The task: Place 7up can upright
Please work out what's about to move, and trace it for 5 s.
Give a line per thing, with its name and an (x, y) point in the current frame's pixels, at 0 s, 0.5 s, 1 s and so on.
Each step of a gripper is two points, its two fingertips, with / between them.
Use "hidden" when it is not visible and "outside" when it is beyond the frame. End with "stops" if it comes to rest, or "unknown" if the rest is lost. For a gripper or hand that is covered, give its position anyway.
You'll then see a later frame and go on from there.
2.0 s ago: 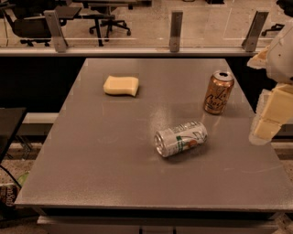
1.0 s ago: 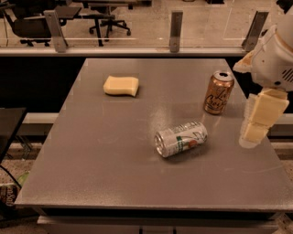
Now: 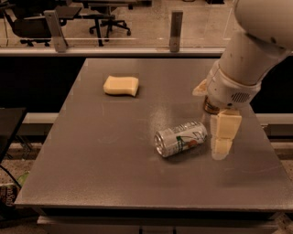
silver and green 7up can: (181, 139) (181, 139) (181, 139) (181, 139) (176, 135) (170, 129) (163, 123) (152, 112) (146, 106) (144, 104) (144, 103)
robot gripper with cream fingers: (219, 157)/(194, 93) (210, 162)/(182, 101) (204, 164)/(175, 108) (199, 164)/(170, 115) (191, 158)/(166, 115) (181, 148)/(161, 112) (171, 138)/(156, 109) (162, 125)/(143, 99) (157, 117)/(135, 94) (156, 115)/(132, 93) (157, 113)/(132, 92)

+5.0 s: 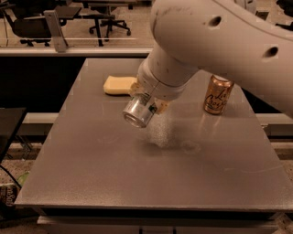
silver and green 7up can: (144, 103) (141, 96) (135, 89) (127, 88) (119, 87) (114, 86) (113, 87) (109, 94) (105, 102) (102, 110) (100, 119)
robot gripper with cream fingers: (157, 113)/(132, 92) (155, 102)/(126, 88) (149, 93)/(119, 84) (130, 88)/(116, 80) (110, 84)/(114, 76) (97, 82)/(111, 74) (95, 83)/(110, 75) (92, 93)/(106, 82) (88, 102)/(102, 90) (86, 112)/(99, 98) (84, 124)/(97, 106)

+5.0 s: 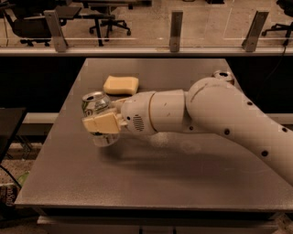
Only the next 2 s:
silver and green 7up can: (100, 119) (96, 127) stops
robot gripper with cream fingers: (84, 124)/(97, 106) (80, 133)/(92, 113) (79, 136)/(91, 116) stops

